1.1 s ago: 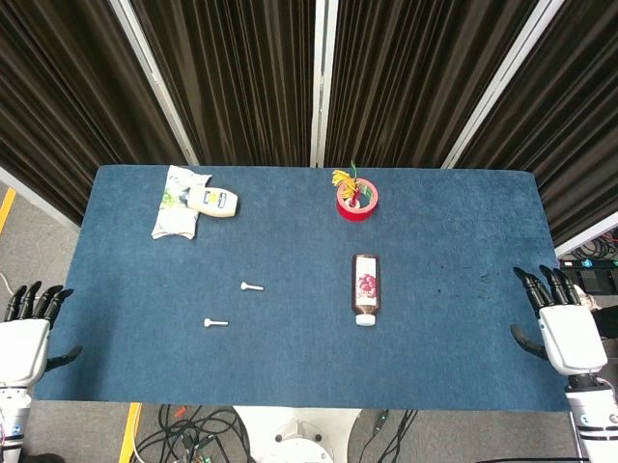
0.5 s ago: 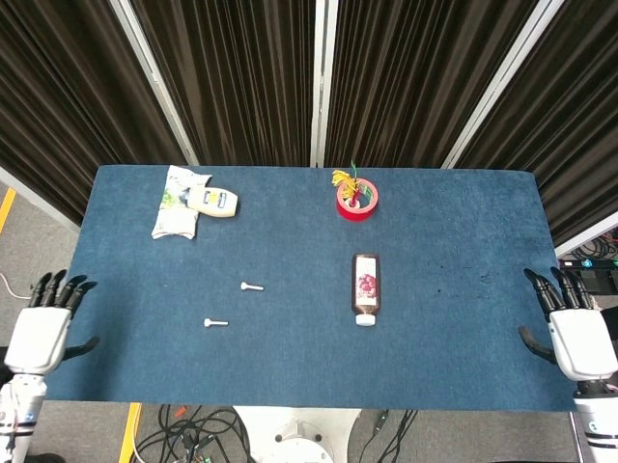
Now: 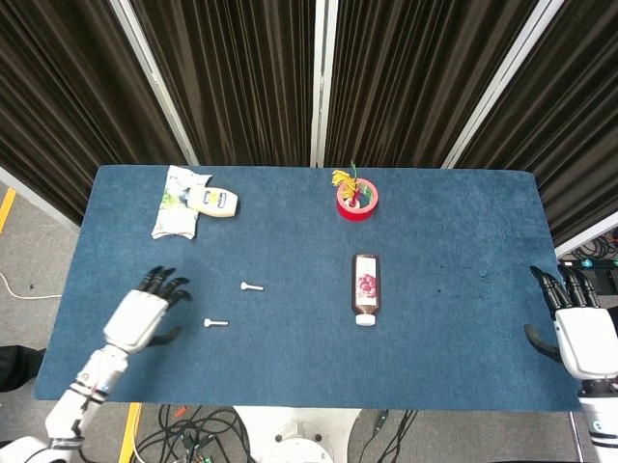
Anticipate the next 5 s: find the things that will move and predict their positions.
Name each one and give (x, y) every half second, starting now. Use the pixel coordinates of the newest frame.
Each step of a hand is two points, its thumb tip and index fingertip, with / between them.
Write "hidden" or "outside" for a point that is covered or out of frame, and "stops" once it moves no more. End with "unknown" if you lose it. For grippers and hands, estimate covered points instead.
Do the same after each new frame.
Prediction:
small white screw: (215, 323) (215, 323) (216, 323) (217, 322) (219, 314) (211, 309) (205, 310) (204, 311) (204, 311) hidden (204, 311)
left robot hand: (180, 329)/(190, 298) (221, 330)/(228, 313) (222, 327)/(226, 315) (224, 326)/(227, 318) (223, 318)/(223, 309) (213, 313)/(213, 304) (207, 314)/(210, 301) (219, 303)/(225, 286) (245, 289)/(250, 273) (255, 291)/(260, 275) (259, 291)/(263, 282)
right robot hand: (526, 326)/(532, 267) (528, 325)/(534, 267) (530, 326)/(537, 267) (531, 326)/(538, 268) (533, 326)/(540, 267) (532, 326)/(541, 268) (534, 327)/(543, 268) (536, 327)/(545, 268) (539, 326)/(548, 267) stops

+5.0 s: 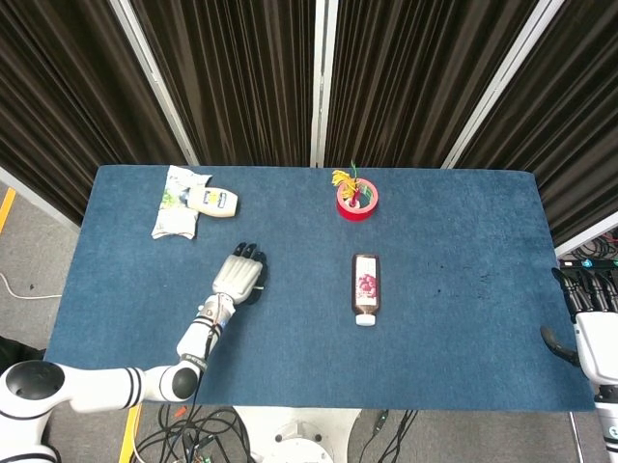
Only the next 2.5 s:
small white screw: (252, 287) (252, 283) (251, 275) (249, 269) stops
left robot hand: (259, 291)/(263, 282) (258, 287)/(261, 278) (254, 278)/(255, 269) (250, 273)/(251, 264) (243, 273)/(247, 261) (236, 271)/(240, 242)

